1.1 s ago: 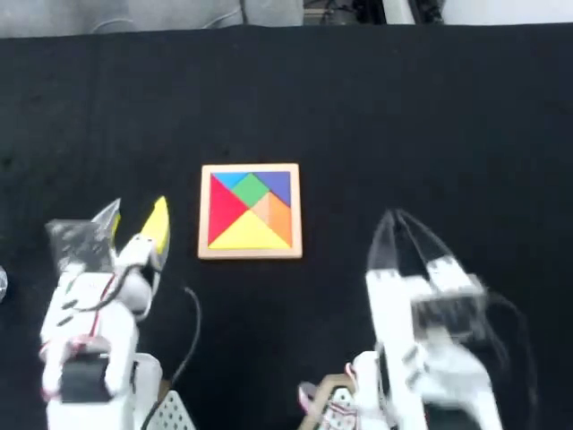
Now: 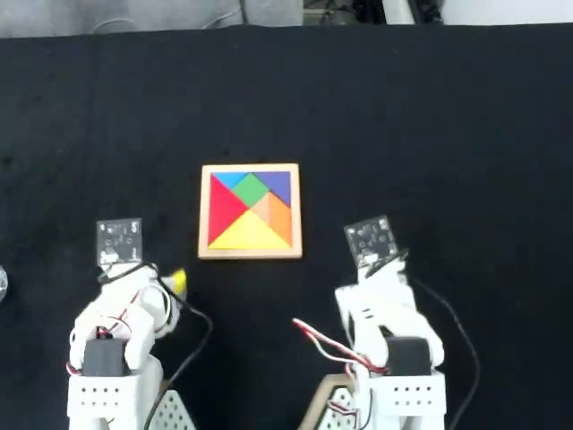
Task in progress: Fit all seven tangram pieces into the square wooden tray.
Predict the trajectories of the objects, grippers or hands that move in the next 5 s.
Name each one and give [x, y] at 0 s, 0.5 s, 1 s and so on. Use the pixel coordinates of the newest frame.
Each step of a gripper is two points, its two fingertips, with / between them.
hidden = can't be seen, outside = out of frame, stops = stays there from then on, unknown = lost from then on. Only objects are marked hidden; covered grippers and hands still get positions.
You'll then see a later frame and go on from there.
left gripper: [149, 277]/[182, 271] [154, 283]/[183, 280] [157, 287]/[184, 285] stops
right gripper: [350, 287]/[357, 285] [358, 281]/[365, 279] [365, 280]/[372, 279] [368, 284]/[375, 284] stops

